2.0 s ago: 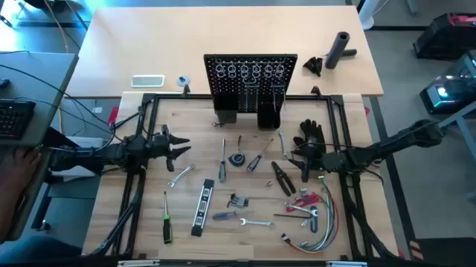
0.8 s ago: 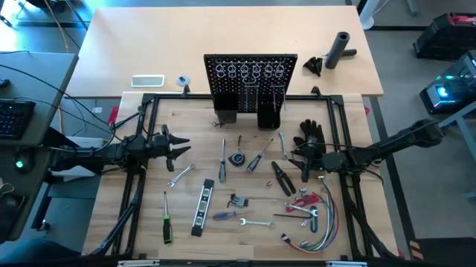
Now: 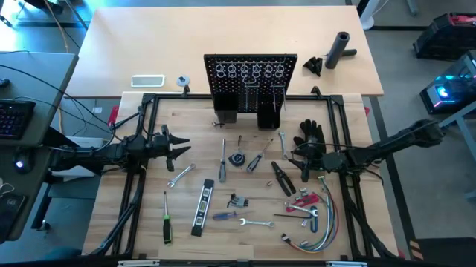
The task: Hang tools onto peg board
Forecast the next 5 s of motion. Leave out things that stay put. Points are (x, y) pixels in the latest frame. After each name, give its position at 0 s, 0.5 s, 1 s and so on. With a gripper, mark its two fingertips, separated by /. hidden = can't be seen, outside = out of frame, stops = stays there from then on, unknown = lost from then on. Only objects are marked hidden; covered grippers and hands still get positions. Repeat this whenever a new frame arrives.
robot's right gripper: (288, 160)/(290, 153) (288, 160)/(290, 153) (288, 160)/(290, 153) (288, 160)/(290, 153) (288, 160)/(290, 153) (289, 154)/(292, 148) (288, 156)/(291, 150) (286, 154)/(288, 147) (283, 150)/(286, 140) (282, 152)/(284, 141) (282, 155)/(284, 144)

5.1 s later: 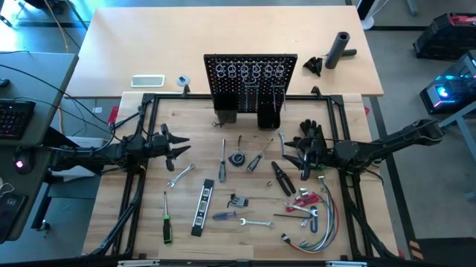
robot's right gripper: (282, 155)/(284, 144) (283, 154)/(284, 143) (279, 151)/(280, 139) (269, 173)/(269, 162) (252, 166)/(252, 155) (255, 168)/(253, 157) (262, 164)/(260, 155) (255, 171)/(252, 162) (253, 171)/(251, 166) (246, 167)/(244, 161) (254, 113)/(256, 106)

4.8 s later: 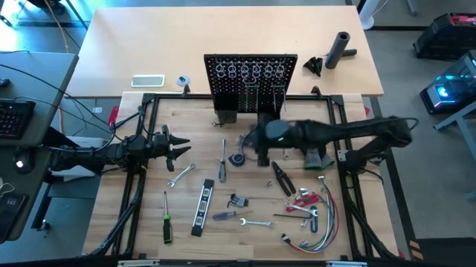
gray-handled screwdriver: hidden (286, 68) (286, 63) (287, 58) (287, 62) (287, 66) (286, 69) stops
robot's left gripper: (190, 142)/(191, 147) (190, 142)/(191, 147) (190, 142)/(191, 147) (190, 142)/(191, 147) (190, 142)/(191, 147) (190, 142)/(191, 147) (190, 142)/(191, 147) (191, 151)/(191, 157) (195, 160)/(193, 166) (212, 160)/(210, 166) (222, 169)/(218, 175)
robot's right gripper: (244, 142)/(244, 135) (280, 77)/(284, 70) (282, 55)/(287, 49) (282, 53)/(286, 46) (273, 56)/(277, 49) (272, 55)/(277, 48) (274, 59)/(279, 52) (296, 67)/(303, 56) (285, 110)/(288, 98) (274, 141)/(275, 129) (273, 160)/(273, 149)

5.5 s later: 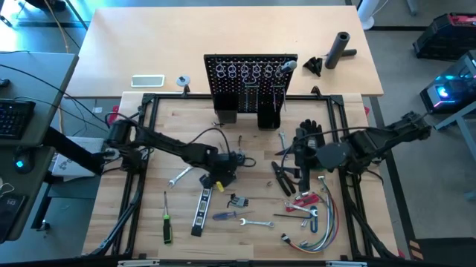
gray-handled screwdriver: (222, 162) (222, 162) (222, 162) hidden hidden (218, 157) (214, 151) (207, 132) (195, 111) (194, 81) (213, 61)
robot's left gripper: (230, 173)/(223, 179) (238, 176)/(232, 182) (245, 177)/(239, 183) (243, 179)/(238, 186) (239, 178)/(235, 182) (230, 170)/(226, 174) (227, 161)/(224, 165) (226, 146)/(224, 152) (207, 110)/(209, 119) (193, 68)/(197, 78) (208, 41)/(211, 51)
robot's right gripper: (276, 168)/(276, 156) (277, 170)/(277, 158) (277, 171)/(277, 159) (278, 171)/(278, 160) (278, 171)/(278, 160) (277, 171)/(277, 159) (277, 169)/(278, 157) (277, 168)/(278, 157) (277, 169)/(278, 157) (276, 169)/(277, 158) (270, 176)/(270, 165)

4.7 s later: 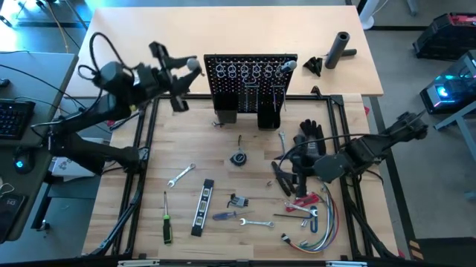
gray-handled screwdriver: (196, 70) (221, 56) (234, 56) (247, 57) (256, 57) (257, 54) (257, 51) (257, 48) stops
robot's left gripper: (197, 56)/(201, 66) (223, 43)/(226, 52) (252, 43)/(254, 52) (258, 43)/(260, 52) (262, 44)/(264, 53) (261, 40)/(264, 47) (260, 36)/(262, 44) (259, 35)/(262, 42) (259, 32)/(261, 39) (257, 28)/(260, 35) (256, 27)/(259, 34)
robot's right gripper: (274, 172)/(274, 160) (268, 177)/(269, 166) (263, 181)/(263, 171) (262, 184)/(262, 173) stops

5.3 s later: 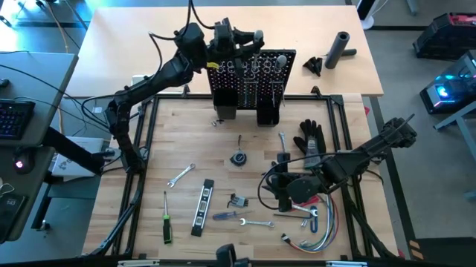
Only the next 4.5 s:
gray-handled screwdriver: (257, 47) (257, 49) (254, 59) stops
robot's left gripper: (260, 33)/(262, 40) (260, 36)/(263, 43) (260, 38)/(263, 47) (246, 34)/(249, 44) (219, 83)/(219, 94) (211, 139)/(209, 149) (202, 173)/(198, 181) (208, 190)/(204, 198) (212, 190)/(209, 197) (209, 180)/(209, 187)
robot's right gripper: (263, 186)/(262, 175) (263, 186)/(263, 175) (263, 186)/(262, 175) (262, 186)/(262, 175) (263, 188)/(262, 177) (266, 192)/(265, 181) (267, 197)/(265, 187) (257, 207)/(254, 198) (250, 199)/(248, 190) (250, 192)/(248, 183)

